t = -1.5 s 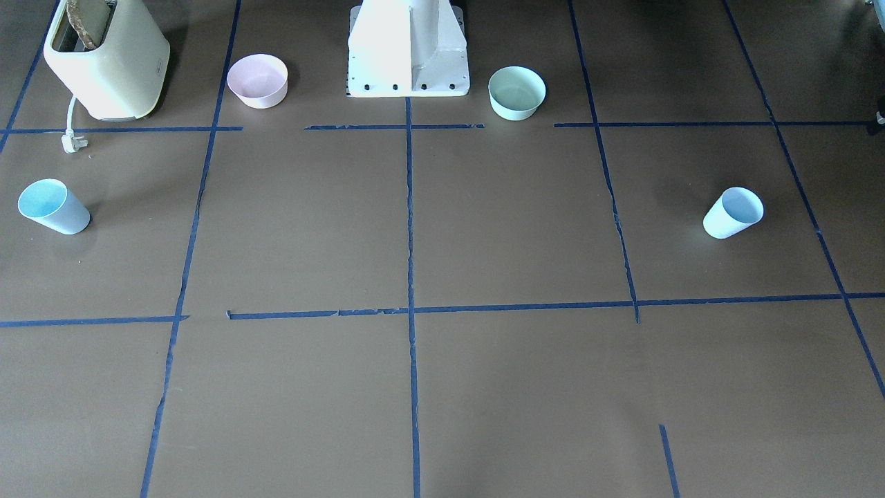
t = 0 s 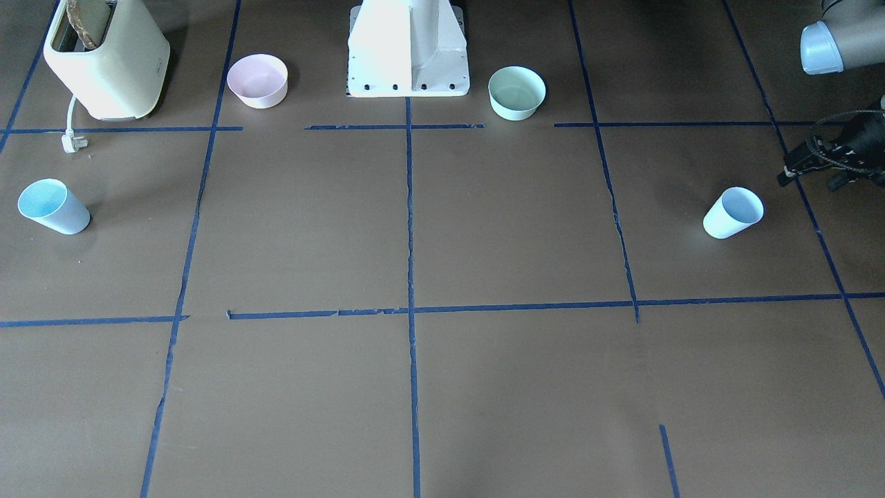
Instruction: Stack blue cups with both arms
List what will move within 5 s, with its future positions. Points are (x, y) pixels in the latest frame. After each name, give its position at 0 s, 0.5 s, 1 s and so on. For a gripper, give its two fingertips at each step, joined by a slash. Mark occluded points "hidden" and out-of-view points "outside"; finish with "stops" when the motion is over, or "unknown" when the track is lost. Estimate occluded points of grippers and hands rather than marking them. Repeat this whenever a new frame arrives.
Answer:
light blue cup: (733, 213) (733, 213) (733, 213) (733, 213) (722, 213) (615, 216) (508, 219) (431, 222) (420, 223) (409, 224) (407, 224)
robot's left gripper: (826, 195)/(782, 192) (800, 203)/(757, 201) (784, 211)/(741, 211) (763, 220)/(733, 220) (737, 222)/(735, 222) (696, 230)/(694, 230) (556, 233)/(553, 233) (430, 234)/(428, 234) (421, 236)/(417, 236) (440, 226)/(404, 228) (541, 197)/(489, 193)

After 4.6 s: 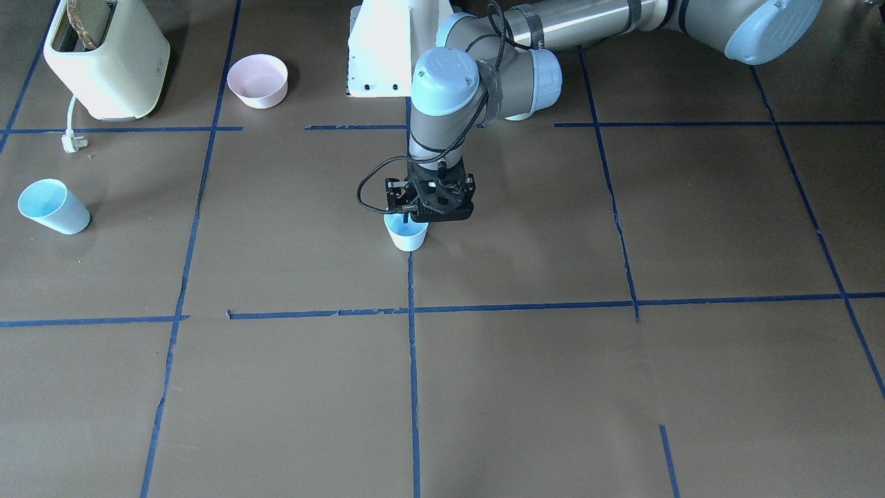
light blue cup: (54, 206) (54, 206) (54, 206) (54, 206) (54, 206) (54, 206) (57, 206) (78, 208) (99, 210) (129, 211) (249, 202)
robot's left gripper: (449, 219)/(404, 221) (580, 194)/(528, 188) (818, 186)/(761, 170) outside outside outside outside stops
robot's right gripper: outside outside outside outside (10, 189)/outside (34, 200)/outside (48, 204)/outside (38, 212)/(28, 213) (46, 212)/(44, 212) (111, 217)/(109, 217) (259, 203)/(257, 203)

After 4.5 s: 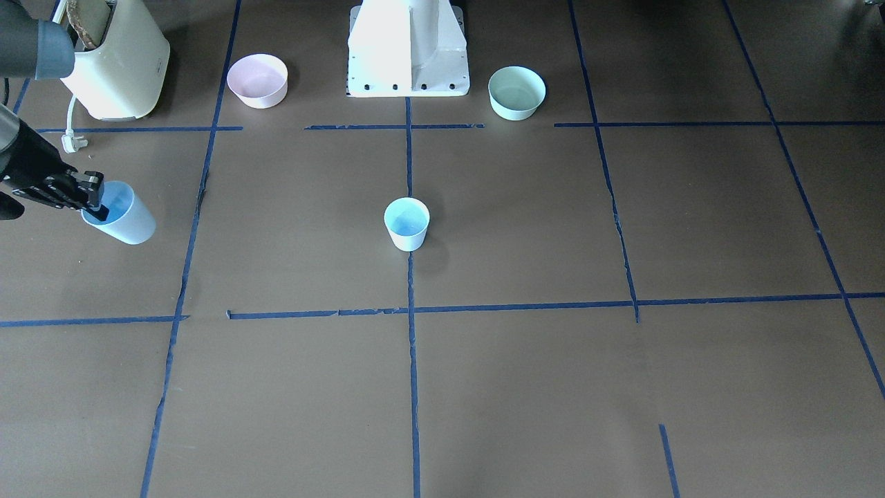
light blue cup: (119, 212) (239, 203) (346, 195) (398, 197) (402, 208) (405, 220) stops
robot's right gripper: (102, 217)/(100, 217) (246, 205)/(243, 205) (363, 187)/(361, 187) (382, 191)/(380, 191) (385, 194)/(381, 194) (403, 204)/(371, 199) (327, 217)/(273, 216) (96, 223)/(33, 235) outside outside outside

